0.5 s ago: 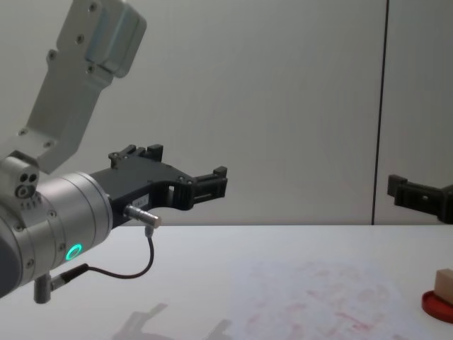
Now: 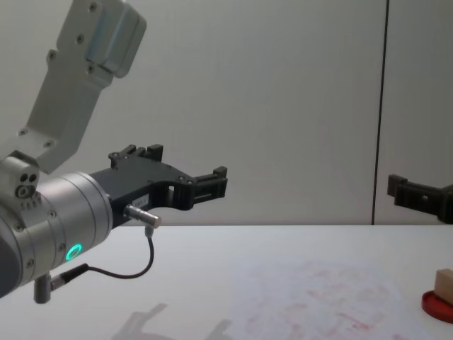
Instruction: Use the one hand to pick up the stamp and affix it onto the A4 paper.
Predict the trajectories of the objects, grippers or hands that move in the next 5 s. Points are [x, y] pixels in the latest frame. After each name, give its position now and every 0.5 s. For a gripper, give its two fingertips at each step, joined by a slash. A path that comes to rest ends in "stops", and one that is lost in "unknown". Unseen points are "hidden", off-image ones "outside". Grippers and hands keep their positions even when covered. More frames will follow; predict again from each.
wooden block stamp: [452, 288] [452, 288] [452, 288] [452, 288] [452, 288] [452, 288] [452, 287] [439, 270] [411, 254] [386, 269] [378, 290]
right gripper: [392, 185]/[452, 169] [407, 206]/[452, 190] [421, 226]/[452, 211] [431, 246]/[452, 230] [434, 264]/[452, 248] [437, 282]/[452, 266] [442, 291]/[452, 280] [433, 275]/[446, 269] [404, 259]/[427, 255] [379, 274]/[403, 270] [372, 295]/[397, 291]

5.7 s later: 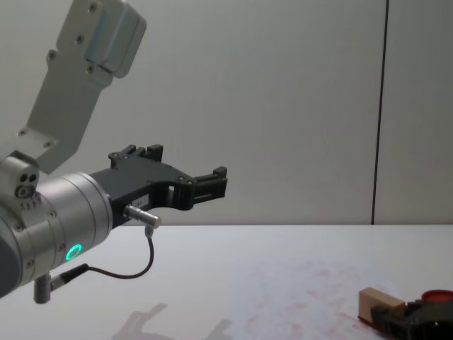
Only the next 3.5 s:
wooden block stamp: [382, 310] [382, 312] [404, 284] [426, 256] [445, 246] [452, 261] [452, 273] [452, 286]
right gripper: [375, 315]/[401, 310] [376, 317]/[401, 312] [398, 288]/[421, 284] [420, 260]/[441, 256] [433, 243]/[452, 239] outside [452, 279]/[452, 274] [443, 291]/[452, 278]

